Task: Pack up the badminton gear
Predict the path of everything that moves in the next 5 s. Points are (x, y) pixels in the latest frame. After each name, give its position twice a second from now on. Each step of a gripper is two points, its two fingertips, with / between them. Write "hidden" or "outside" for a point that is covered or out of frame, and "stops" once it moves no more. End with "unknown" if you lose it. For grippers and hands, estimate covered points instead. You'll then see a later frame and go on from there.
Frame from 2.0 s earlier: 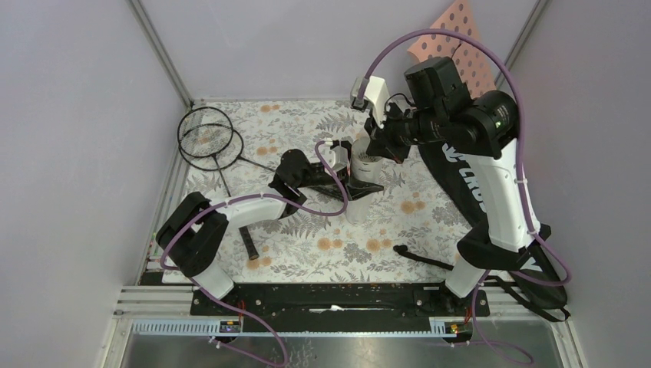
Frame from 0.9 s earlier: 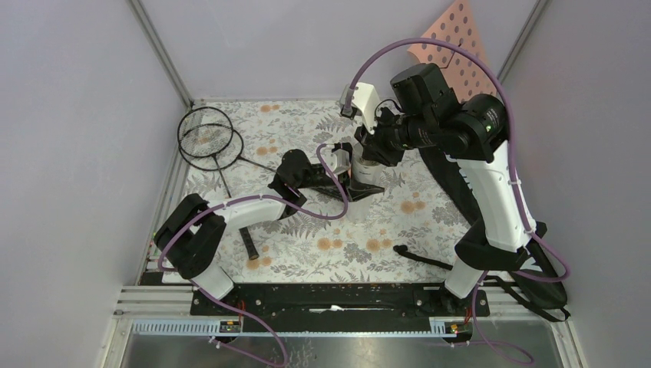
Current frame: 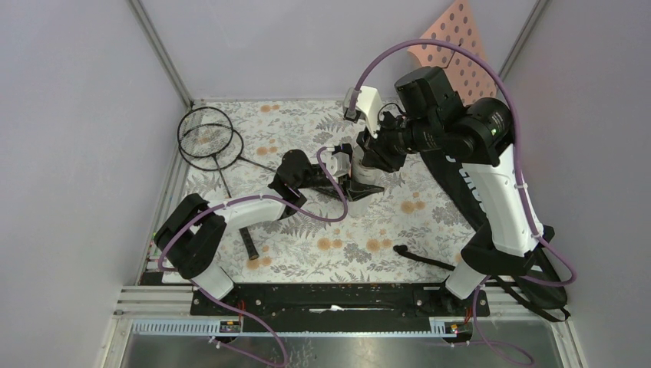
robot's right gripper: (363, 164)/(366, 157) (363, 168)/(365, 160) (363, 162)/(368, 150) (360, 142)/(367, 131) (360, 140)/(363, 134) (371, 156)/(375, 147) (368, 154)/(374, 142) (376, 173)/(383, 154) (372, 172)/(376, 159) (372, 167)/(372, 167) (372, 169)/(372, 169)

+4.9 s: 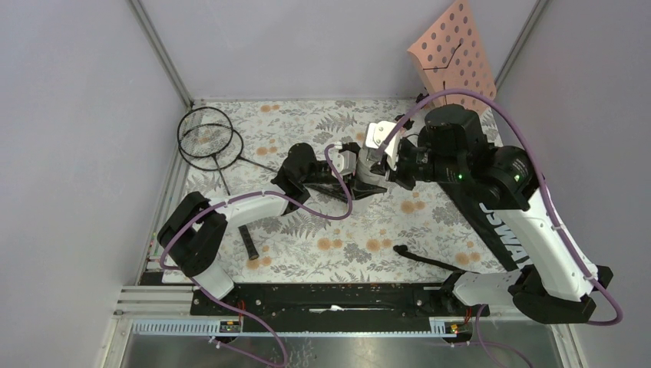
robot's right gripper: (372, 169)/(372, 169) (369, 173)/(372, 161) (369, 177)/(373, 159) (379, 176)/(388, 150) (379, 192)/(382, 166) (381, 201)/(382, 176) (376, 196)/(376, 184) (374, 193)/(374, 193) (381, 186)/(381, 186) (369, 171)/(369, 171) (369, 167)/(369, 167)

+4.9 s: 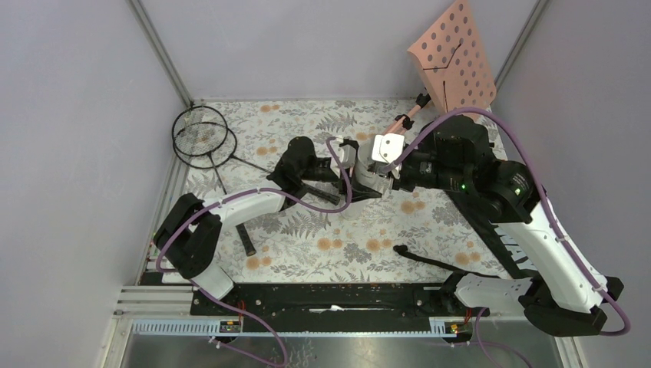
translucent shuttlecock tube: (368, 182) (368, 184) (367, 185) (362, 191) (356, 197) stops
robot's left gripper: (384, 174)/(382, 196) (381, 181)/(380, 201) (378, 189)/(376, 209) (373, 201)/(370, 220) (370, 204)/(367, 224) stops
robot's right gripper: (369, 167)/(369, 167) (369, 162)/(369, 162) (373, 162)/(373, 162) (373, 162)/(373, 162) (368, 158)/(368, 158) (368, 168)/(368, 168) (370, 174)/(370, 174) (370, 176)/(371, 176) (368, 190)/(373, 167) (365, 204)/(373, 168) (362, 204)/(371, 169)

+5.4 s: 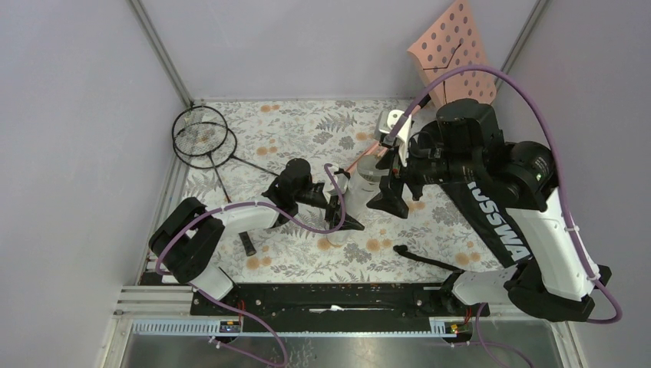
robot's left gripper: (369, 208)/(365, 228) (369, 209)/(365, 228) (369, 209)/(365, 228) (369, 210)/(364, 229) (368, 212)/(363, 231) (368, 213)/(362, 232) (368, 213)/(362, 233) (368, 213)/(362, 233) (367, 213)/(361, 233) (366, 215)/(359, 235) (364, 219)/(356, 239)
robot's right gripper: (367, 203)/(376, 168) (369, 188)/(373, 176) (371, 179)/(371, 179) (368, 177)/(368, 177) (362, 181)/(362, 181) (365, 184)/(365, 182) (362, 192)/(368, 171) (356, 195)/(367, 162) (354, 198)/(364, 164) (362, 208)/(369, 172) (371, 225)/(371, 187)

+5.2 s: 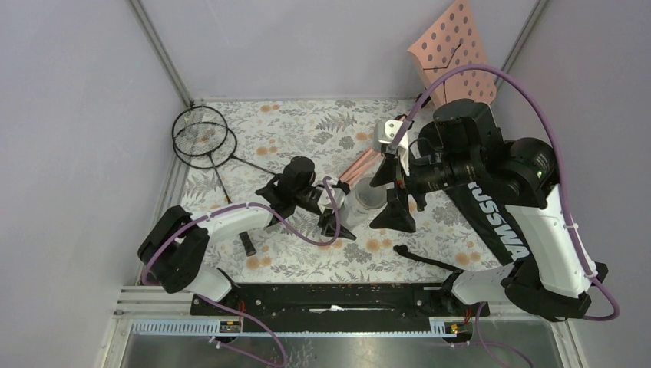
robot's right gripper: (370, 224)/(370, 186) (362, 196)/(375, 165) (360, 180)/(367, 167) (362, 176)/(365, 172) (365, 178)/(365, 178) (369, 180)/(369, 180) (366, 190)/(366, 190) (366, 195)/(366, 195) (365, 199)/(366, 192) (362, 210)/(372, 178) (351, 205)/(361, 174)

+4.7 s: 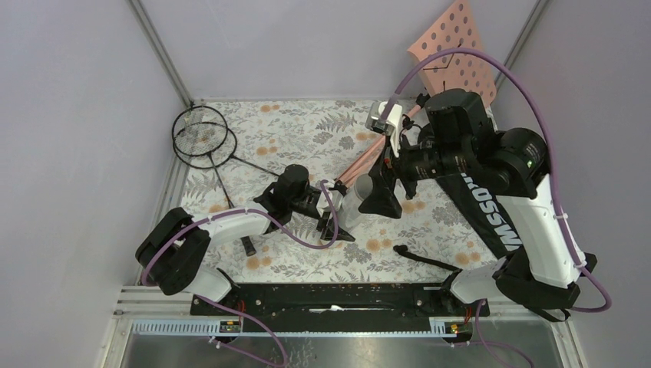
robot's right gripper: (359, 208)/(368, 175) (349, 205)/(359, 174) (353, 208)/(362, 177) (357, 205)/(366, 171) (342, 197)/(351, 166) (345, 206)/(354, 176) (352, 190)/(368, 158) (361, 185)/(375, 161) (360, 172)/(371, 163) (364, 173)/(370, 168) (361, 174)/(365, 171)

